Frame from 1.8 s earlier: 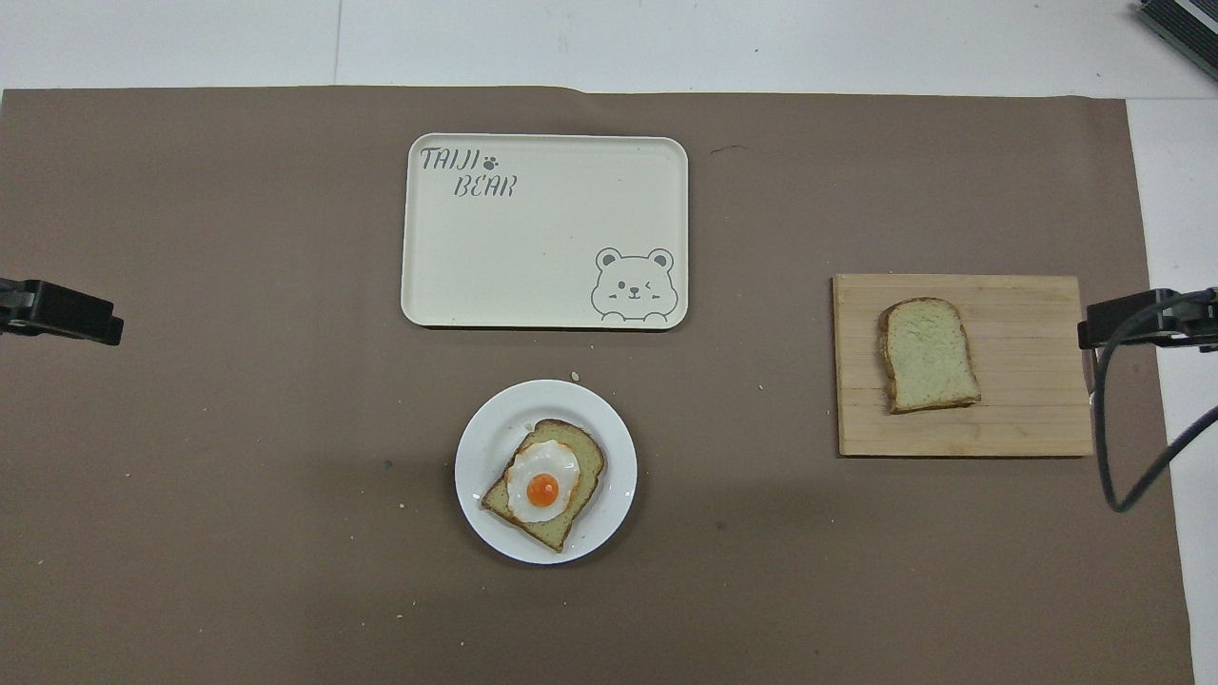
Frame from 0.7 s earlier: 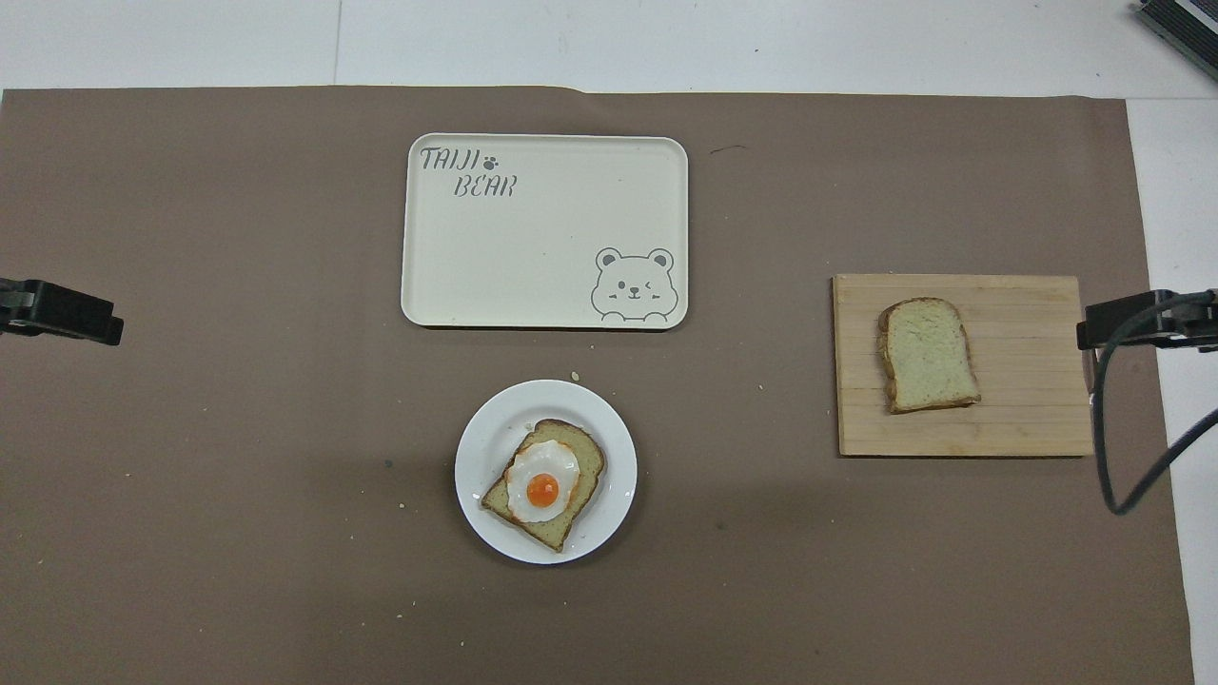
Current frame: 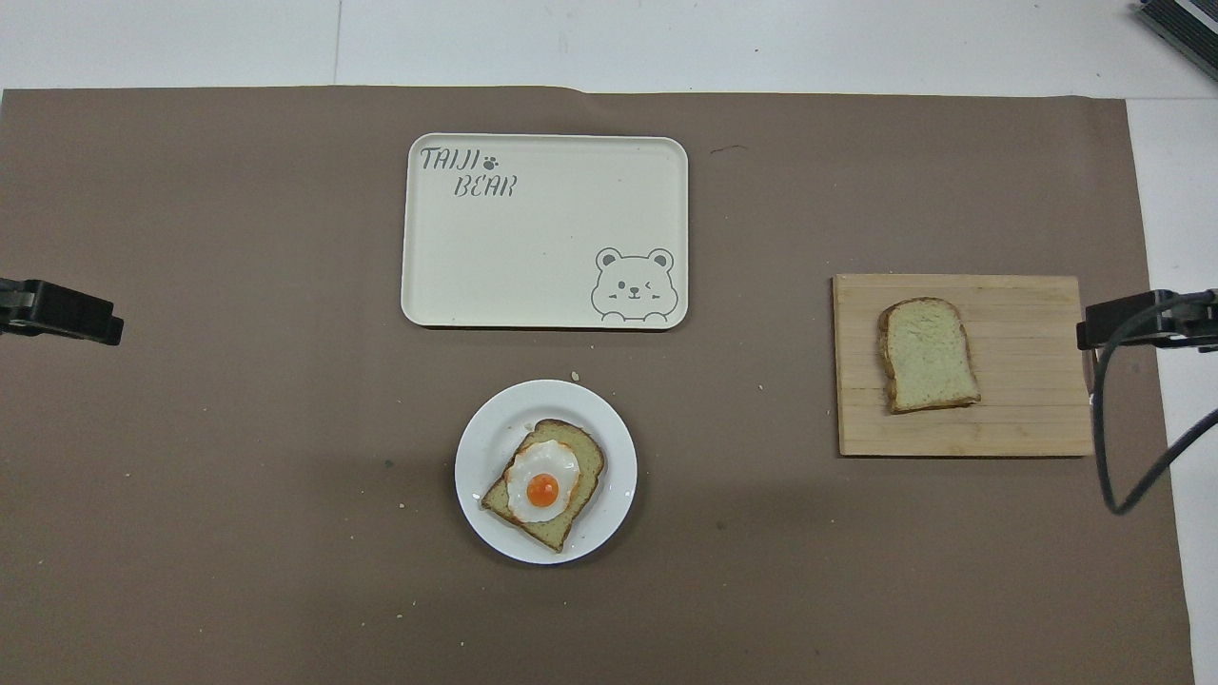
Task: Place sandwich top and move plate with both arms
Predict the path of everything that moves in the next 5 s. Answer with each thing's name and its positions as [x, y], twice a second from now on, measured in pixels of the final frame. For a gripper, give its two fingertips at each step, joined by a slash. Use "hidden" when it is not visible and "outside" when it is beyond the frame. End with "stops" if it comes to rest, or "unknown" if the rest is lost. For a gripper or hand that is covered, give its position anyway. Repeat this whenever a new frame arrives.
robot's right gripper: [1200, 338]/[1087, 336] [1199, 339]/[1086, 336] [1199, 339]/[1086, 336] [1199, 339]/[1086, 336] [1199, 339]/[1086, 336] [1196, 339]/[1083, 337] [1142, 326]/[1040, 325] [1075, 325]/[985, 324] [1045, 327]/[968, 335] [1023, 335]/[958, 348] [986, 345]/[927, 355]

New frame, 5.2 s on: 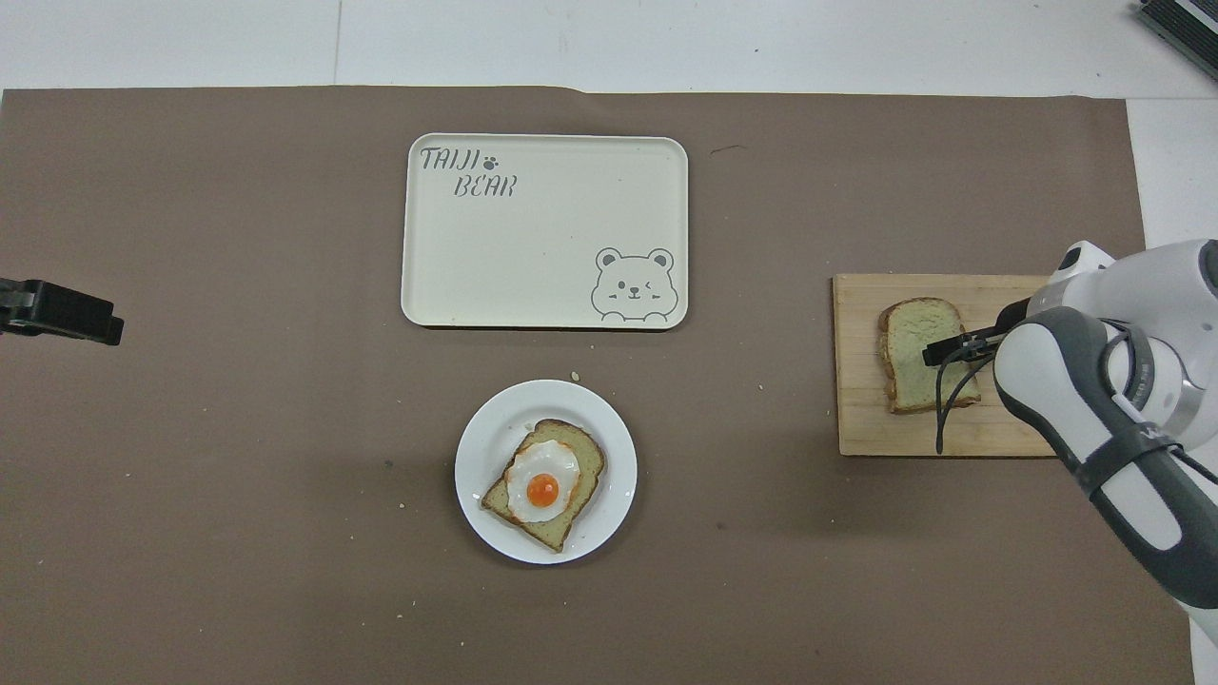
plain bread slice: [929, 354] [929, 354] [931, 352] [931, 353] [939, 350] [860, 340] [741, 351] [631, 392] [570, 431] [550, 448] [539, 459]
robot's right gripper: [982, 346]/[926, 357] [959, 351]/[933, 356] [955, 351]/[944, 353] [955, 350]/[948, 351] [973, 345]/[966, 346] [899, 338]/[891, 339] [775, 353]/[766, 353] [672, 391]/[663, 391] [606, 433]/[597, 434] [575, 455]/[566, 456] [576, 459]/[562, 461]

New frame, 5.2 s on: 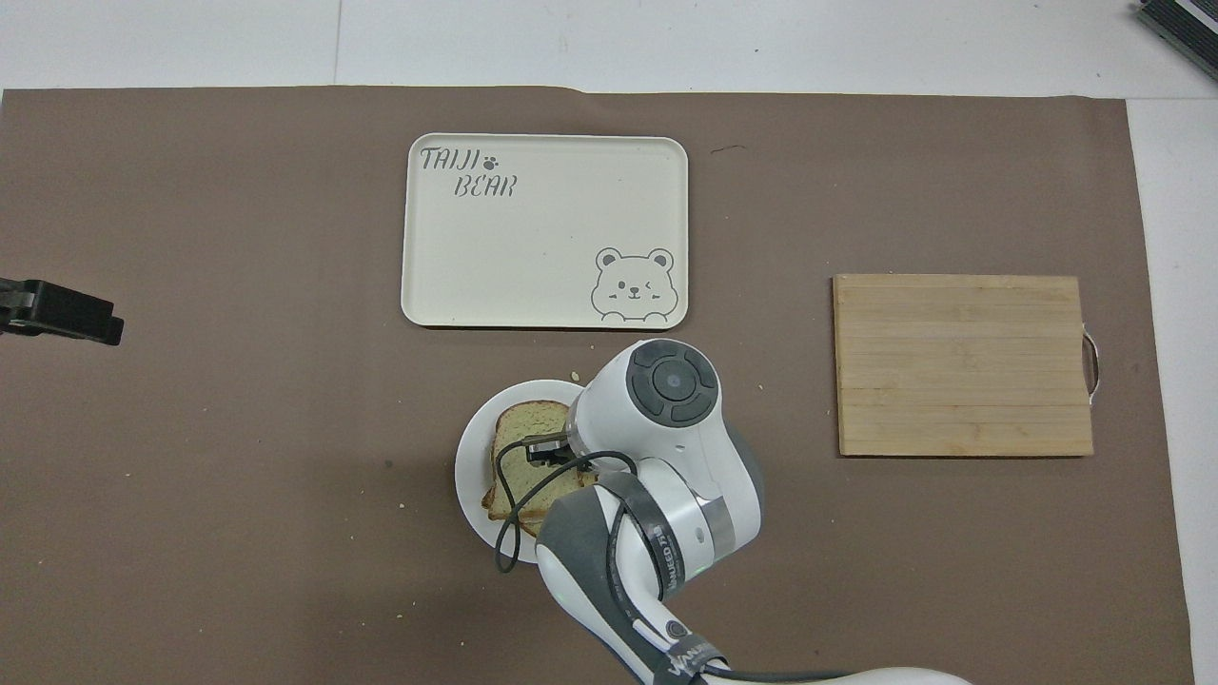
robot's left gripper: [98, 329]/outside [98, 329]/outside [98, 329]/outside [107, 330]/outside [192, 360]/[99, 354] [301, 373]/[224, 367] [378, 394]/[314, 389] [466, 441]/[411, 434] [474, 461]/[430, 448] [479, 468]/[455, 462] [490, 468]/[487, 467]
robot's right gripper: [589, 455]/[551, 459] [675, 385]/[604, 388] [794, 345]/[715, 346] [884, 336]/[797, 331] [984, 379]/[889, 379] [1057, 393]/[963, 390] [1113, 387]/[1019, 378] [1179, 358]/[1078, 346] outside/[1141, 347] outside/[1148, 349] outside/[1149, 350]

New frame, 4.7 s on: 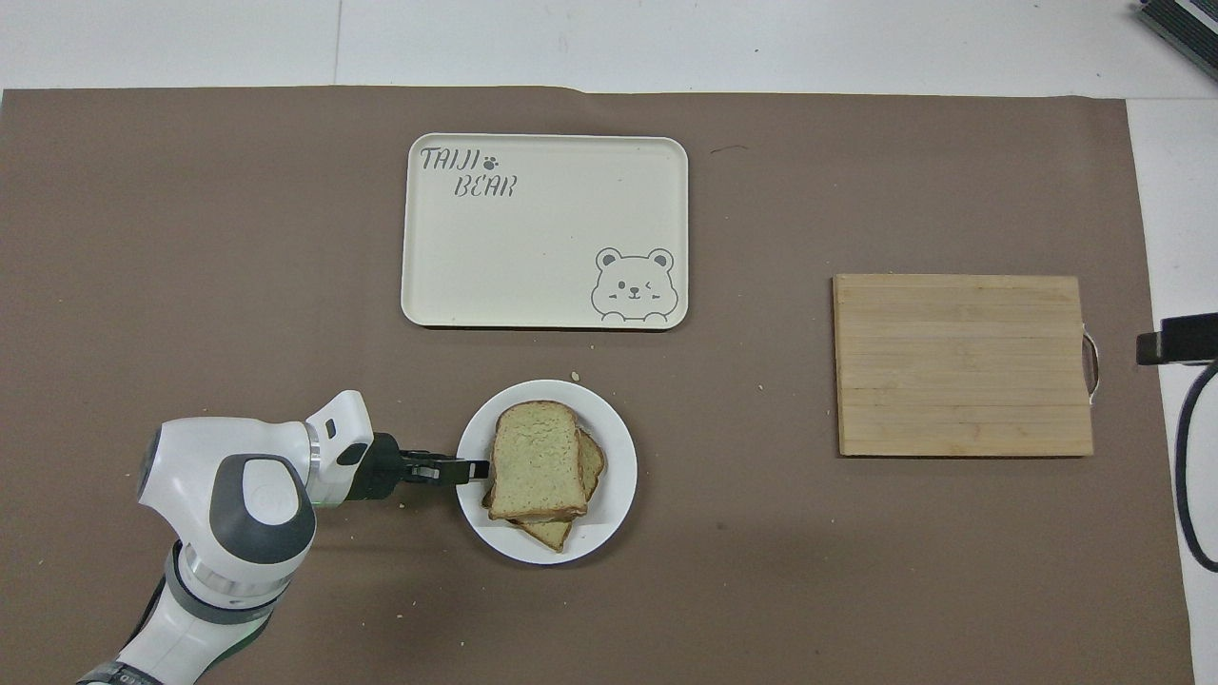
plain bread slice: [539, 460] [532, 449] [527, 414] [518, 345] [511, 273] [530, 230] [548, 232] stops
round white plate: [546, 470] [541, 457] [538, 421] [528, 353] [518, 282] [536, 240] [556, 241] stops
bread slice with fried egg: [544, 483] [541, 472] [539, 436] [531, 365] [522, 294] [538, 251] [558, 253] stops
robot's left gripper: [482, 467]/[464, 463] [489, 467]/[486, 466] [468, 424]/[466, 425] [462, 361]/[460, 362] [449, 290]/[446, 291] [468, 247]/[466, 249] [498, 247]/[494, 249] [460, 216]/[423, 232] [378, 210]/[318, 226] [200, 224]/[124, 238] [144, 249]/[43, 255]

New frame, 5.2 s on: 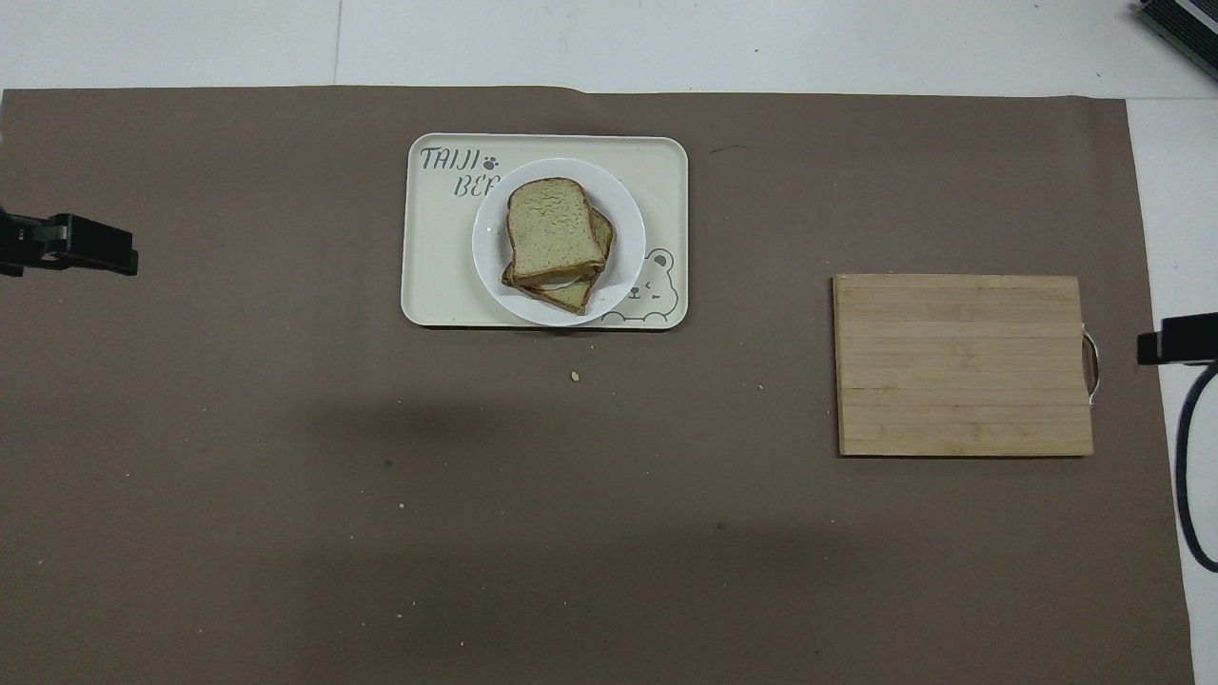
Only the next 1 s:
robot's left gripper: [121, 257]/[12, 259] [55, 306]/outside [72, 313]/outside

